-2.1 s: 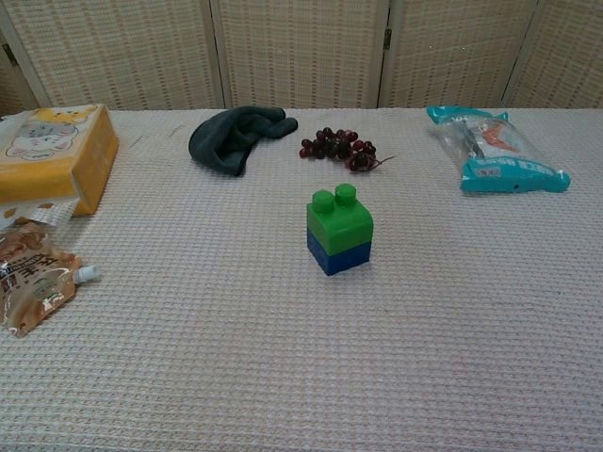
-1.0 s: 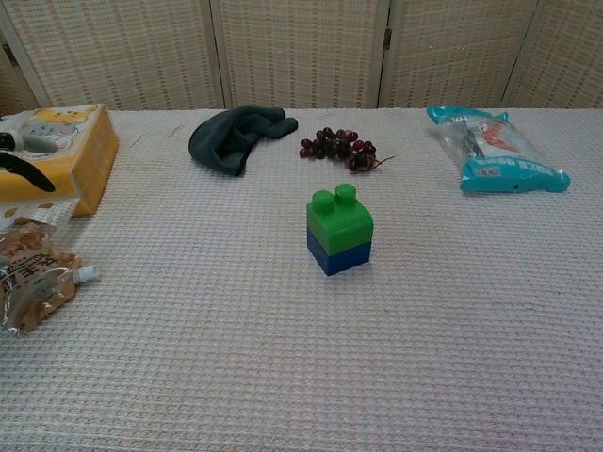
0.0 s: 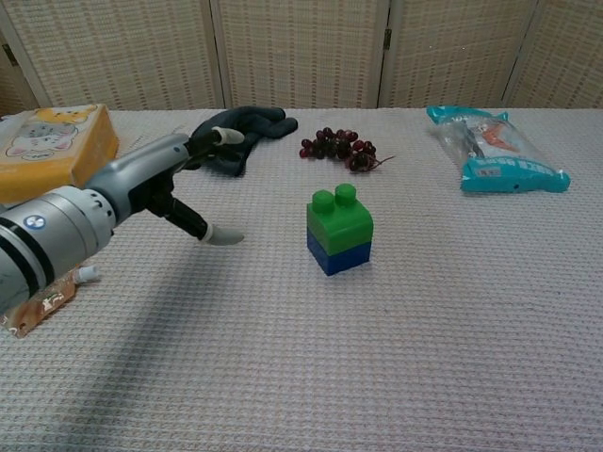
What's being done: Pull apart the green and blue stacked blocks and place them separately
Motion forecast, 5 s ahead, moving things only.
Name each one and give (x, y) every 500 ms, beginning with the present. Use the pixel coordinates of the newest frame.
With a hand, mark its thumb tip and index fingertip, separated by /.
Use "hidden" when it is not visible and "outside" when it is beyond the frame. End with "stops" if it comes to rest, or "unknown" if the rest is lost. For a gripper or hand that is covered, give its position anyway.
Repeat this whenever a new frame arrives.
green toy block: (339, 219) (339, 219) (339, 219) (339, 219) (340, 219) (339, 217) (337, 215) (334, 213) (325, 205) (311, 184) (291, 133)
blue toy block: (338, 246) (338, 246) (338, 246) (338, 246) (339, 245) (338, 244) (336, 243) (334, 241) (326, 234) (316, 216) (301, 170)
left robot hand: (244, 236)/(244, 138) (300, 253)/(299, 157) (327, 251)/(323, 160) (346, 251)/(339, 161) (356, 248)/(344, 159) (350, 245)/(337, 158) (342, 245)/(333, 164) (339, 240)/(331, 175) (331, 231)/(321, 177) (317, 212)/(305, 155) (297, 162)/(284, 103)

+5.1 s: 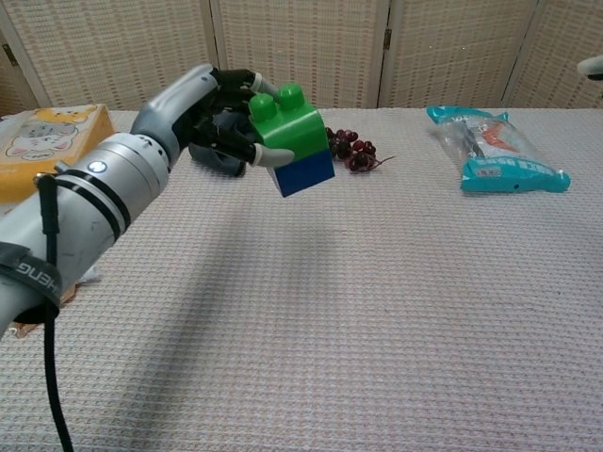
green toy block: (288, 126) (275, 91) (280, 85) (281, 84) (284, 78) (281, 72) (273, 71) (270, 77) (274, 81) (274, 72) (258, 50)
blue toy block: (299, 164) (292, 134) (296, 129) (297, 128) (302, 124) (301, 117) (297, 113) (298, 116) (297, 120) (296, 121) (318, 123)
left robot hand: (294, 155)/(281, 96) (281, 122)/(263, 59) (285, 116)/(268, 54) (286, 115)/(269, 52) (288, 110)/(271, 47) (286, 103)/(268, 43) (277, 99)/(259, 42) (273, 105)/(255, 44) (275, 106)/(260, 48) (275, 96)/(261, 38) (259, 72)/(243, 13)
right robot hand: (601, 132)/(578, 68) (492, 144)/(449, 88) (409, 162)/(367, 105) (356, 147)/(322, 97) (321, 141)/(297, 95) (302, 137)/(286, 95) (295, 131)/(284, 94) (296, 131)/(286, 91) (296, 136)/(288, 92) (298, 142)/(291, 98) (323, 149)/(316, 102)

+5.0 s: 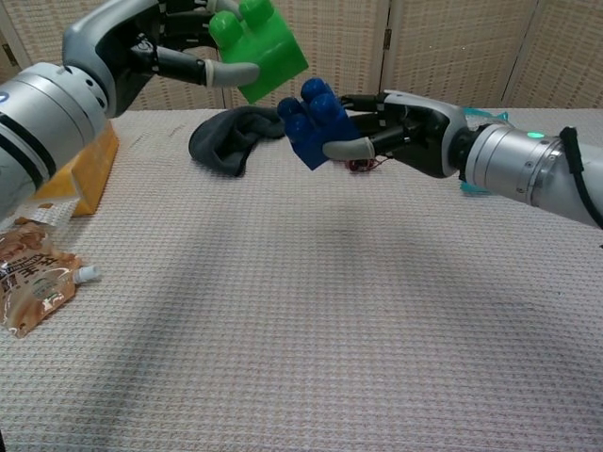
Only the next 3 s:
green toy block: (258, 50) (199, 114) (156, 193) (145, 229) (147, 246) (150, 255) (150, 255)
blue toy block: (318, 123) (385, 141) (450, 195) (466, 215) (457, 228) (438, 240) (445, 239)
left robot hand: (259, 72)/(243, 13) (196, 140)/(190, 79) (151, 218)/(155, 162) (140, 252)/(147, 199) (141, 267)/(148, 203) (122, 260)/(142, 169) (83, 236)/(125, 137)
right robot hand: (323, 149)/(316, 102) (394, 166)/(385, 111) (460, 220)/(445, 160) (478, 240)/(460, 181) (484, 245)/(458, 181) (509, 219)/(466, 136) (545, 169)/(499, 68)

